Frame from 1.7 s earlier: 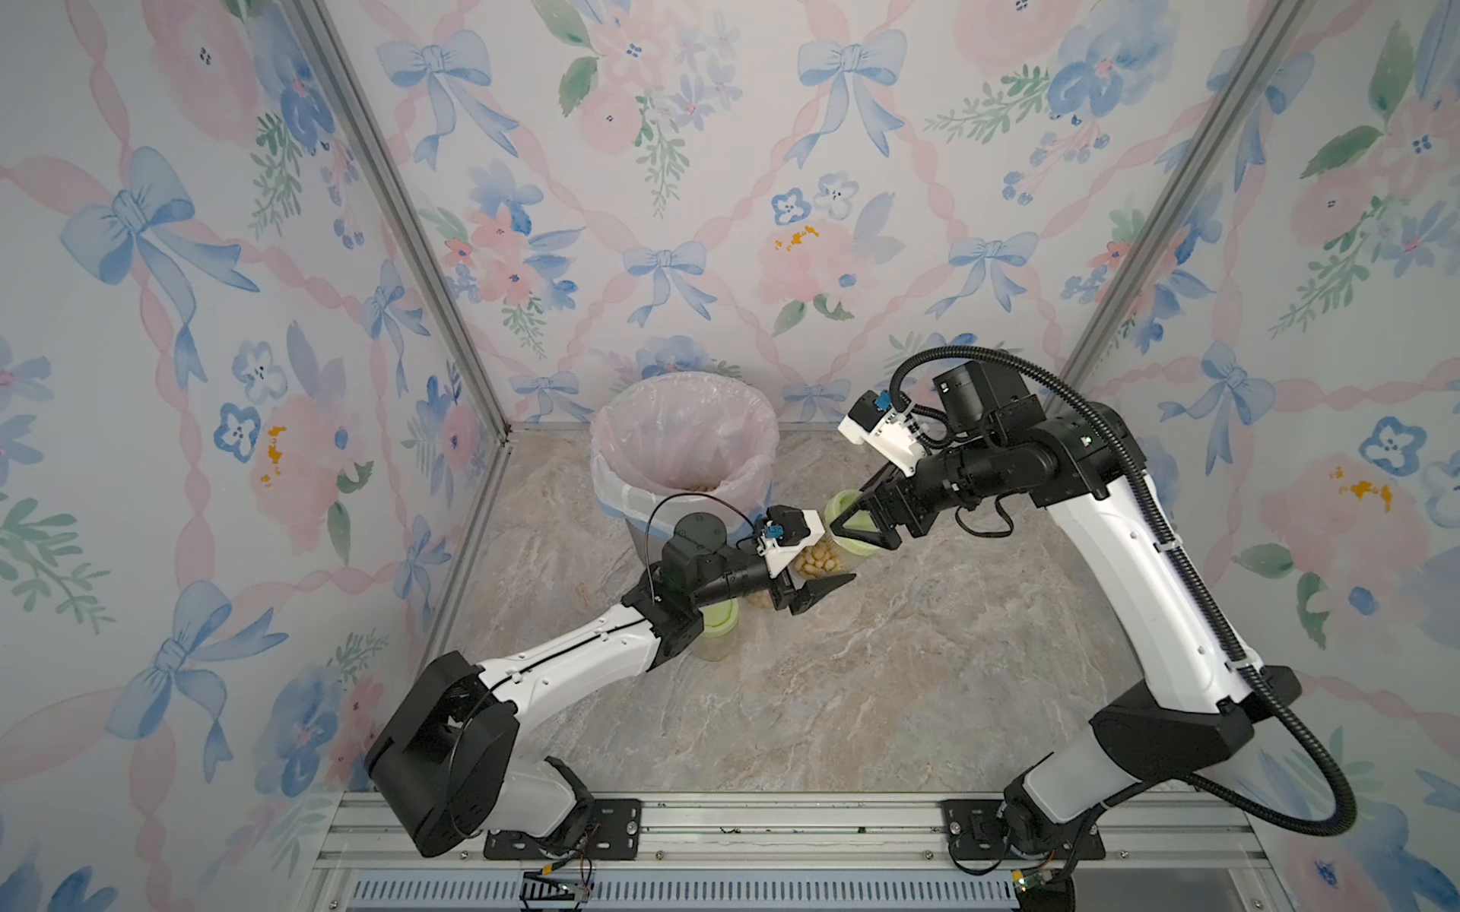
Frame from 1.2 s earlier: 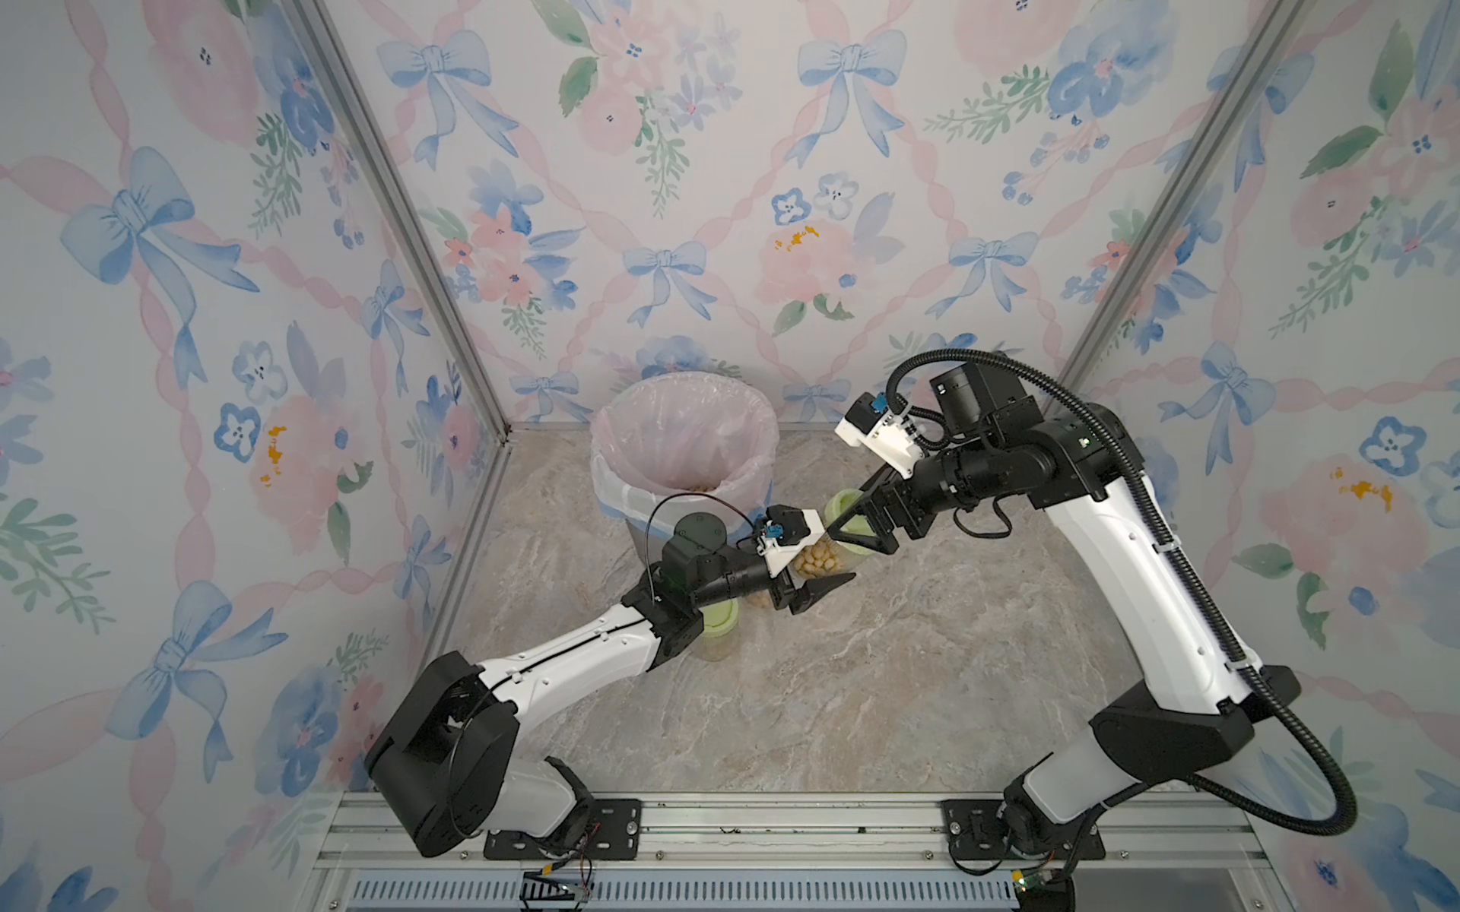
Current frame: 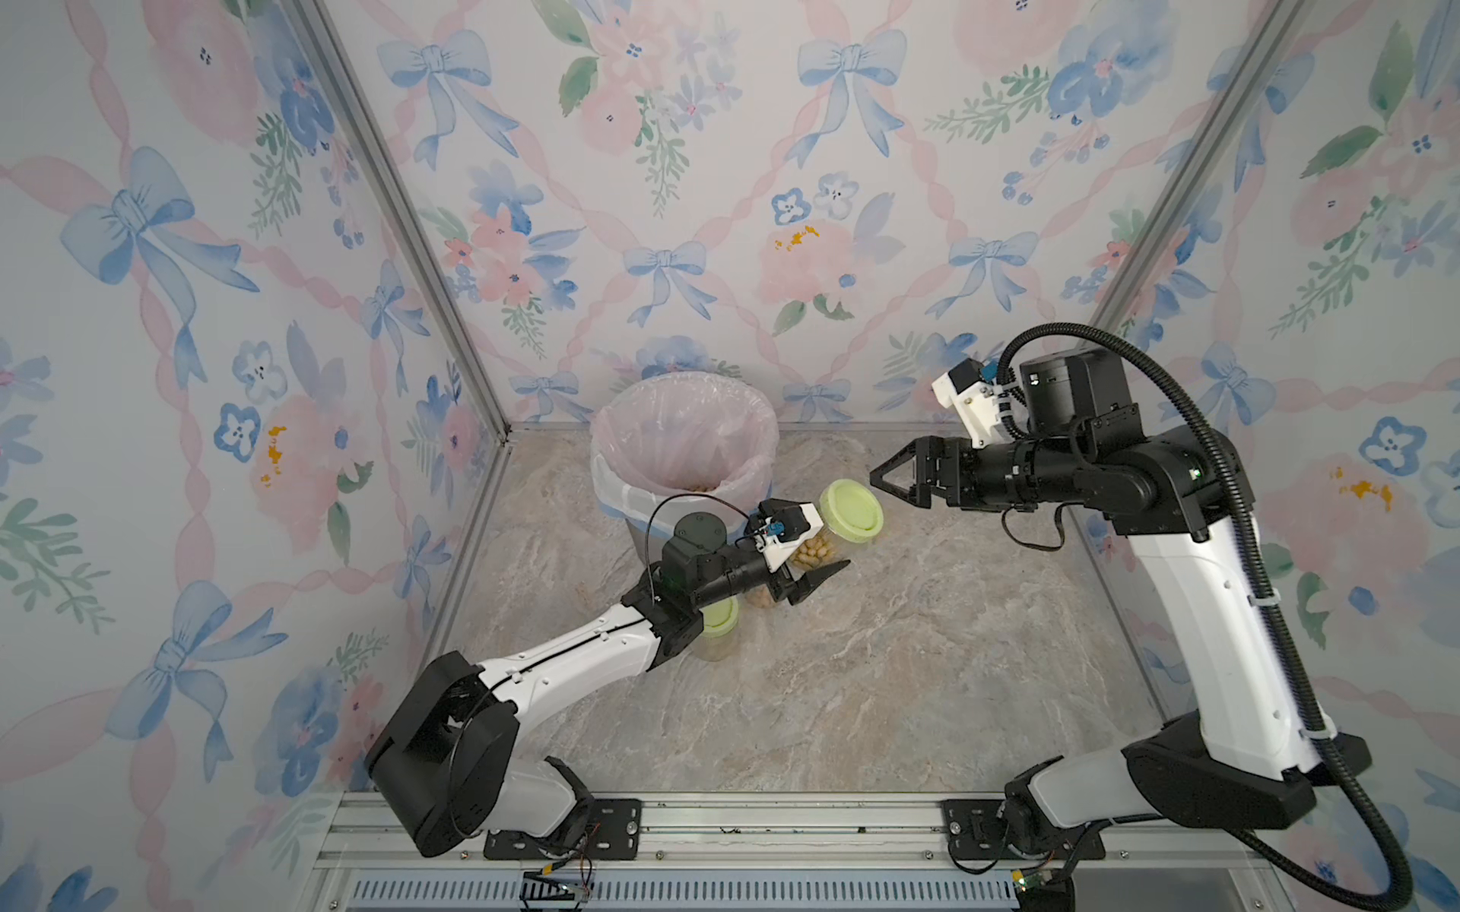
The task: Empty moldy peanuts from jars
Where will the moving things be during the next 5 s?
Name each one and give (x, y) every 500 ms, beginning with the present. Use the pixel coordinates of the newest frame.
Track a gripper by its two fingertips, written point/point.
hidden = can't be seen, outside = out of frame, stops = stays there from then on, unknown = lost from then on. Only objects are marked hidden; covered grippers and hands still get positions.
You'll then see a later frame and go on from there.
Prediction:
robot's right gripper: (874, 476)/(923, 482) (854, 491)/(910, 502) (832, 488)/(888, 500) (823, 491)/(881, 502) (815, 496)/(872, 505) (817, 501)/(868, 502) (828, 511)/(868, 500) (826, 520)/(860, 495) (818, 523)/(850, 486) (817, 515)/(852, 477) (860, 445)/(907, 438)

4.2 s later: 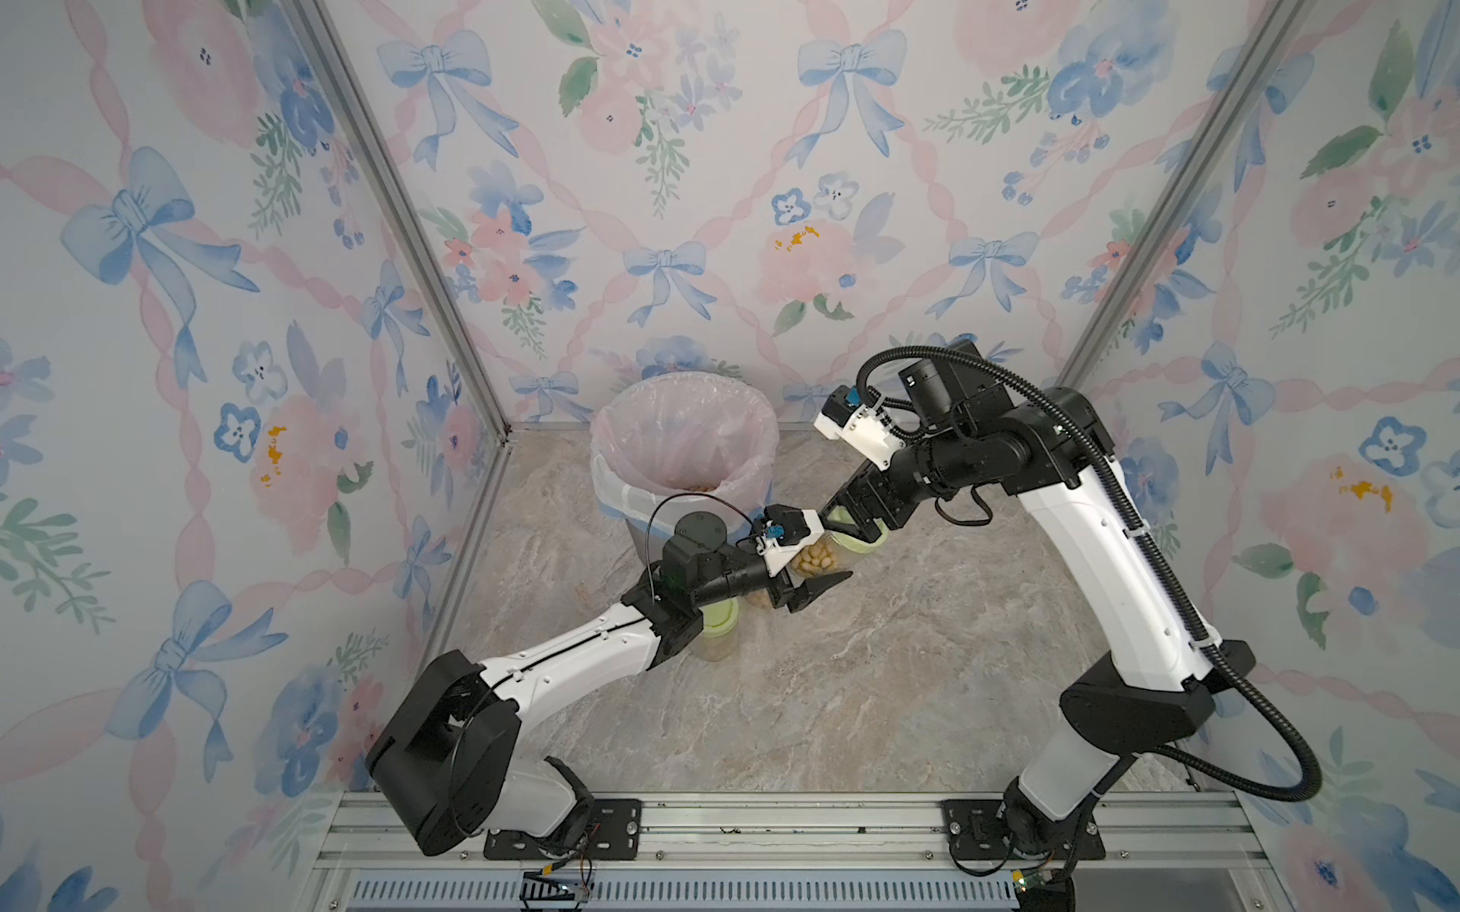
robot's right gripper: (818, 522)/(851, 485) (815, 495)/(854, 460) (883, 474)/(932, 485) (853, 497)/(905, 524) (840, 497)/(893, 525) (834, 496)/(887, 523) (830, 499)/(883, 526) (822, 505)/(875, 529) (821, 504)/(867, 523) (822, 503)/(870, 515) (821, 505)/(868, 508)

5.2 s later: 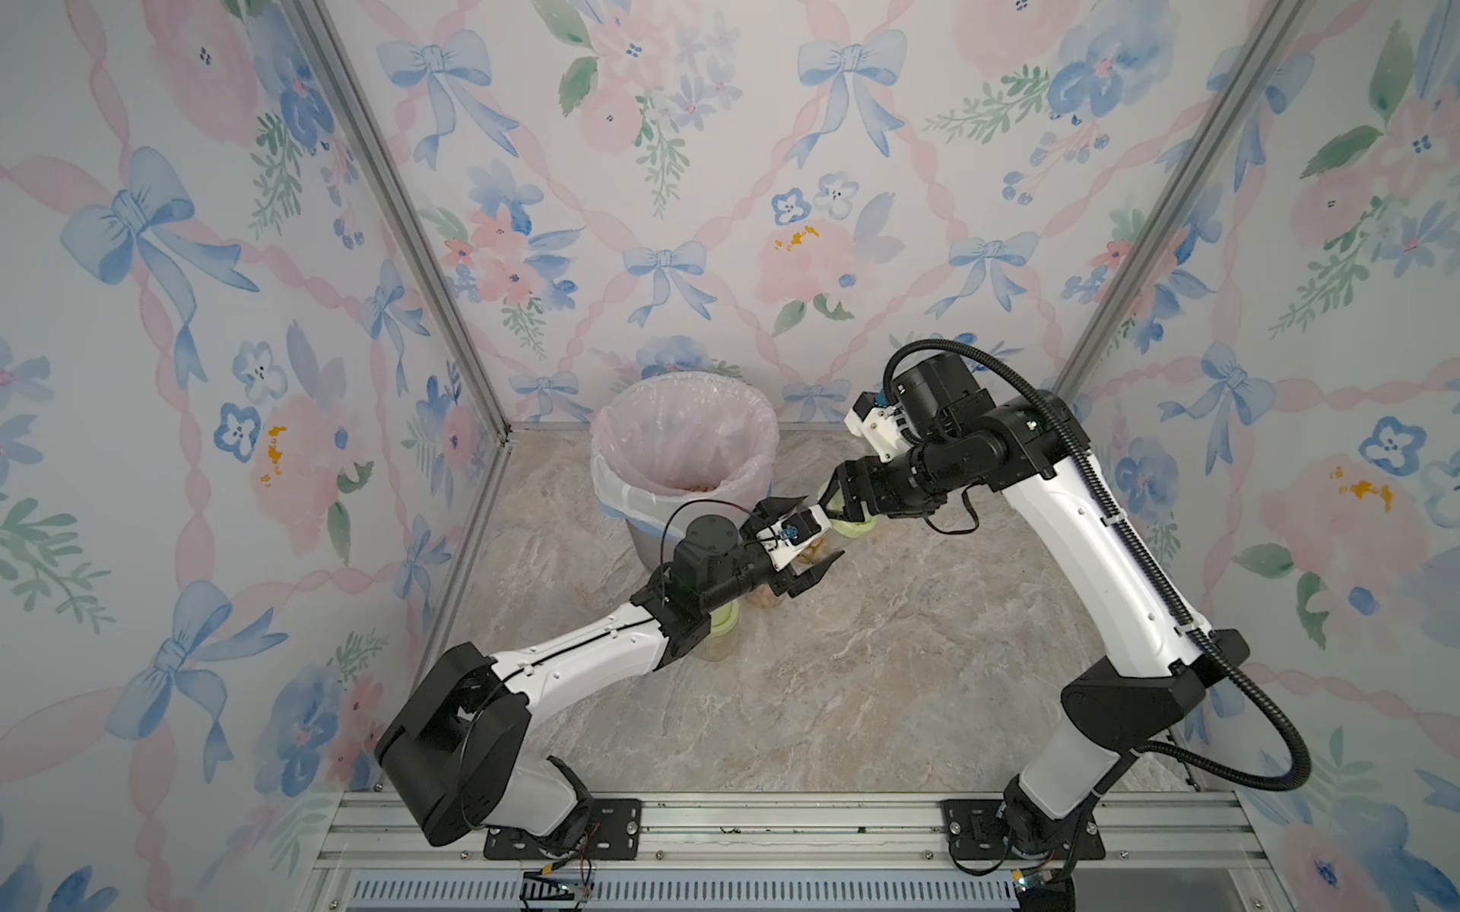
light green jar lid: (851, 506) (853, 504) (856, 502) (859, 503) (862, 506) (865, 508) (871, 513) (878, 515) (890, 498) (944, 479) (972, 534)
robot's left gripper: (811, 503)/(840, 553) (813, 505)/(842, 555) (820, 500)/(848, 551) (827, 505)/(852, 557) (827, 510)/(851, 562) (830, 511)/(854, 564) (836, 517)/(857, 572) (838, 518)/(858, 572) (839, 525)/(857, 580) (836, 521)/(855, 576) (826, 513)/(847, 568)
robot's right gripper: (822, 509)/(868, 506) (827, 512)/(867, 501) (833, 510)/(871, 494) (843, 518)/(874, 495) (847, 521)/(876, 501) (852, 523)/(880, 503) (860, 535)/(882, 508) (863, 533)/(884, 505) (878, 511)/(902, 484) (925, 485)/(962, 483) (947, 546)/(990, 561)

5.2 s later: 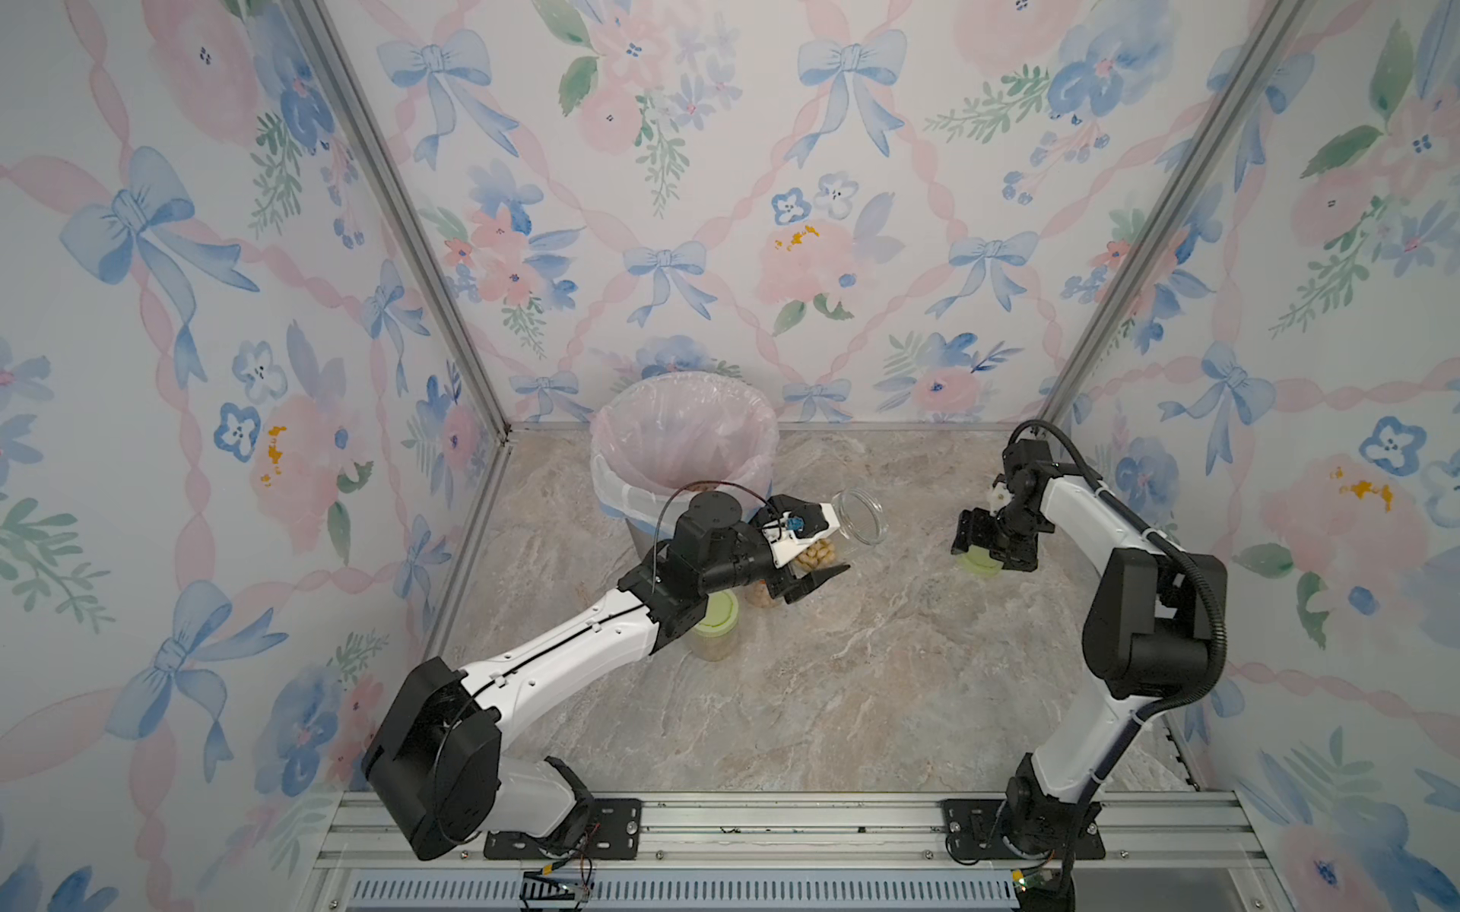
clear peanut jar: (826, 538) (826, 536) (824, 536) (822, 531) (809, 477) (755, 442) (693, 417) (636, 397) (604, 399) (584, 411) (587, 412)
robot's left gripper: (823, 511)/(845, 566) (821, 509)/(843, 563) (819, 508)/(842, 562) (818, 506)/(841, 561) (797, 455)/(827, 509) (716, 394)/(755, 442) (638, 394)/(678, 437) (601, 387)/(637, 433) (585, 390)/(610, 440) (579, 391)/(597, 443) (591, 390)/(598, 444)
robot's right gripper: (955, 551)/(1000, 565) (967, 567)/(1013, 583) (966, 573)/(1018, 591) (976, 559)/(1032, 579) (945, 522)/(1001, 541) (902, 516)/(956, 523) (887, 514)/(940, 514) (884, 519)/(935, 518) stops

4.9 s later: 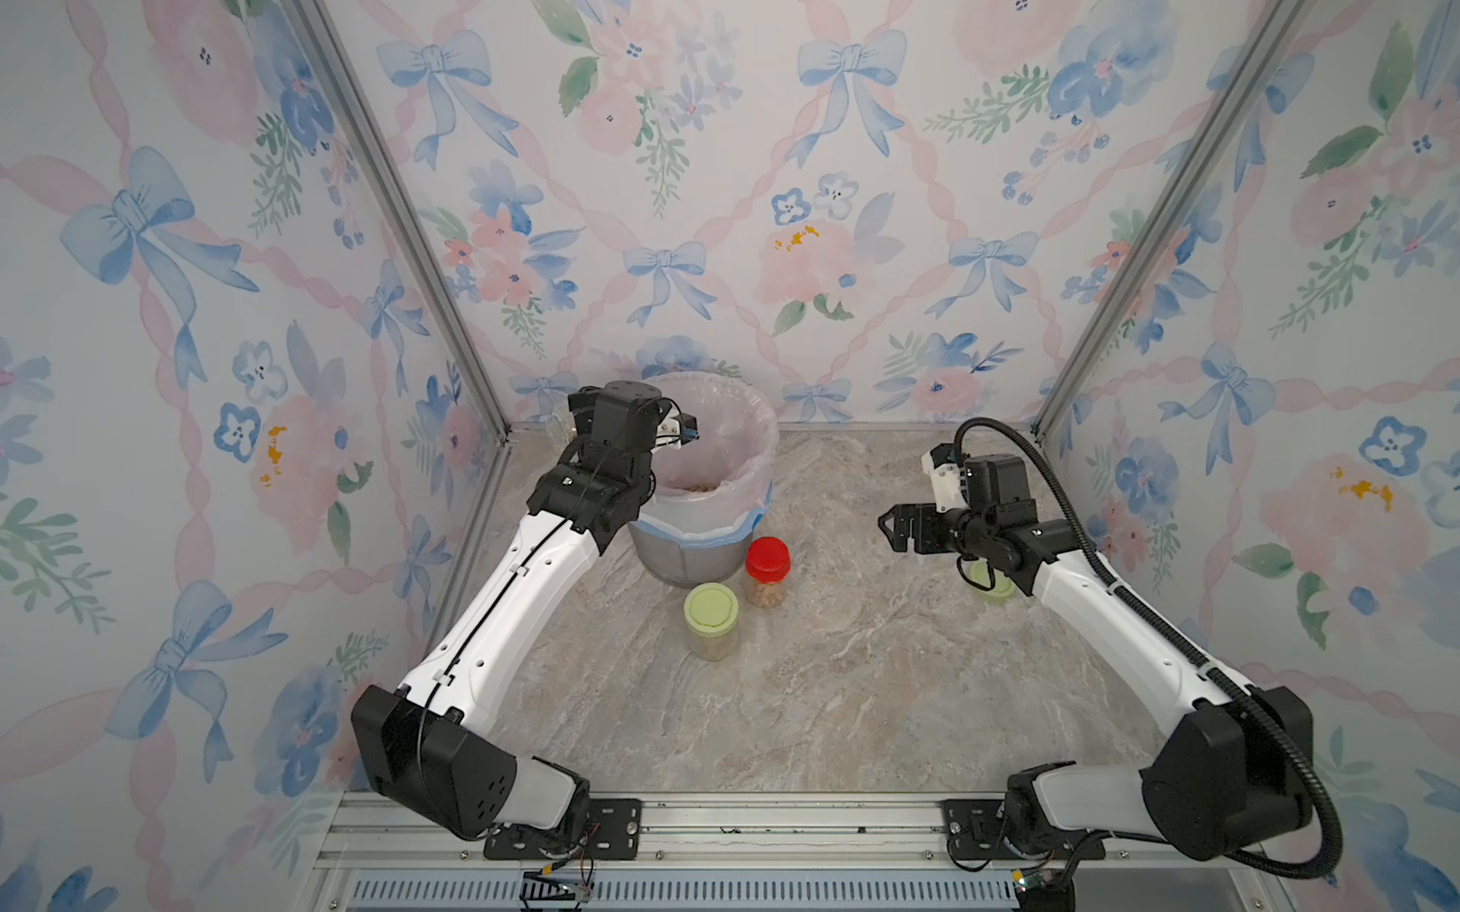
clear peanut jar: (584, 413) (598, 408) (605, 417) (613, 425) (620, 433) (614, 447) (614, 438) (611, 438) (607, 451) (603, 444) (587, 431)
trash bin with plastic liner: (687, 477) (687, 477) (687, 477) (688, 480) (689, 483) (682, 486) (689, 486) (666, 492) (643, 500) stops
robot's left gripper: (588, 392)/(596, 445) (604, 373)/(603, 428) (614, 387)/(609, 441) (616, 410)/(609, 463) (628, 402)/(618, 455) (619, 422)/(608, 473) (621, 412)/(609, 463) (616, 411)/(604, 463) (608, 423)/(597, 475) (613, 420)/(601, 471) (601, 412)/(590, 465)
robot's right gripper: (879, 522)/(929, 520) (879, 522)/(929, 520) (880, 523)/(930, 520) (880, 521)/(930, 519) (880, 518)/(930, 516) (842, 484)/(885, 487) (786, 463)/(826, 465) (738, 478)/(777, 476) (715, 493)/(755, 487) stops

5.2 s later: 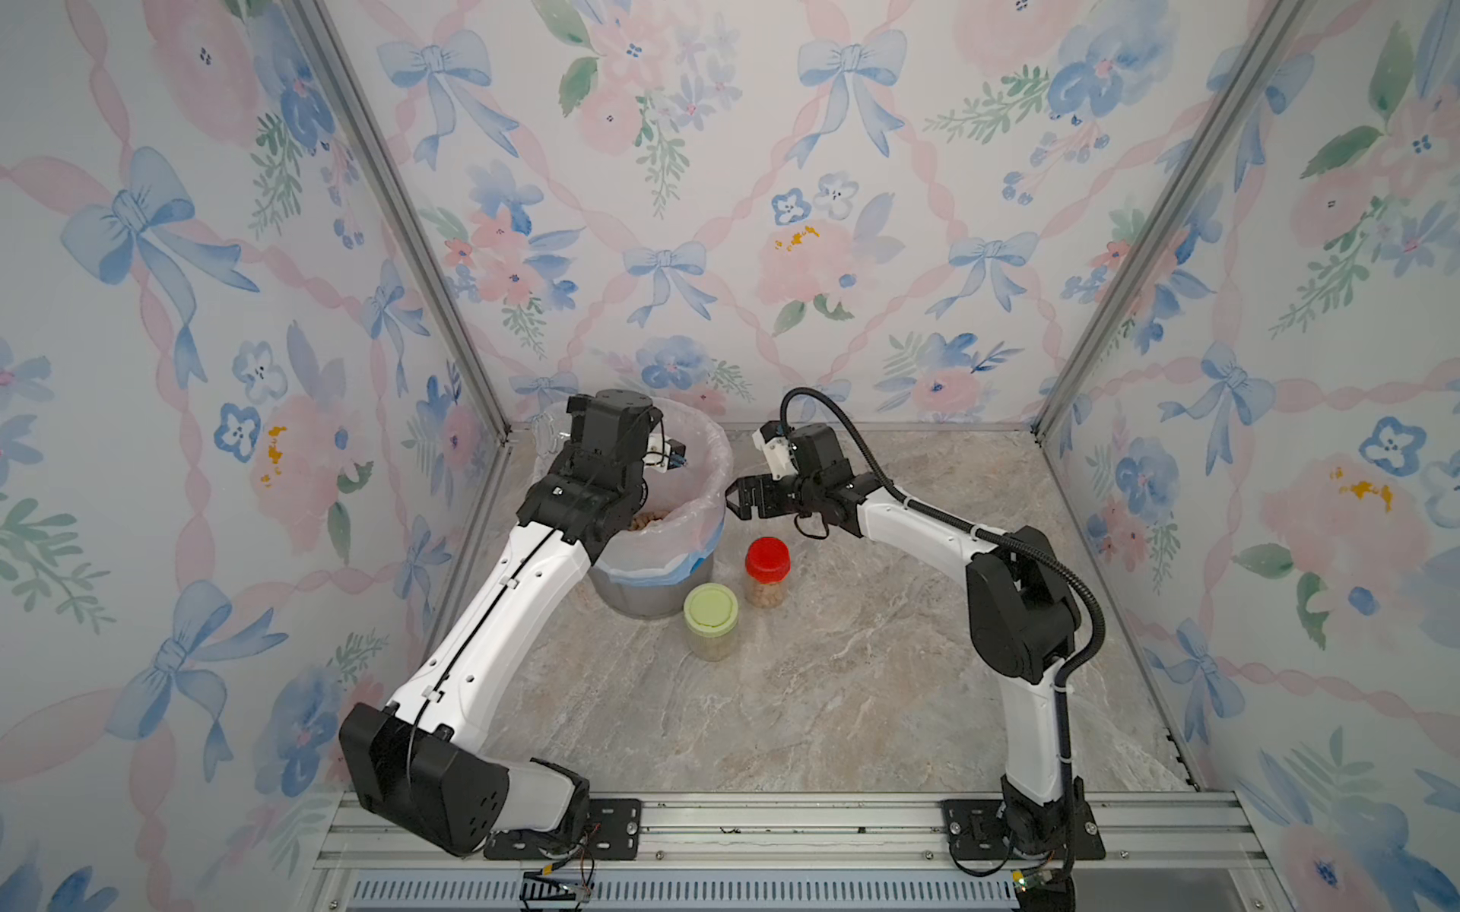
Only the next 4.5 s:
clear peanut jar: (575, 429) (566, 458) (566, 451) (573, 436) (642, 407) (757, 400) (849, 437) (858, 452) (876, 470) (893, 483)
robot's left gripper: (583, 400)/(576, 455) (569, 431)/(566, 486) (573, 433)/(570, 488) (576, 413)/(574, 467) (628, 388)/(652, 441) (733, 376)/(768, 430) (837, 420)/(873, 468) (837, 438)/(878, 479) (858, 455)/(898, 496) (873, 464)/(912, 507)
robot's right gripper: (722, 496)/(761, 491) (722, 491)/(761, 484) (723, 495)/(764, 488) (727, 496)/(768, 488) (788, 469)/(832, 467) (864, 458)/(899, 460) (898, 494)/(933, 487) (907, 492)/(941, 485) (903, 480)/(936, 475) (893, 481)/(926, 477)

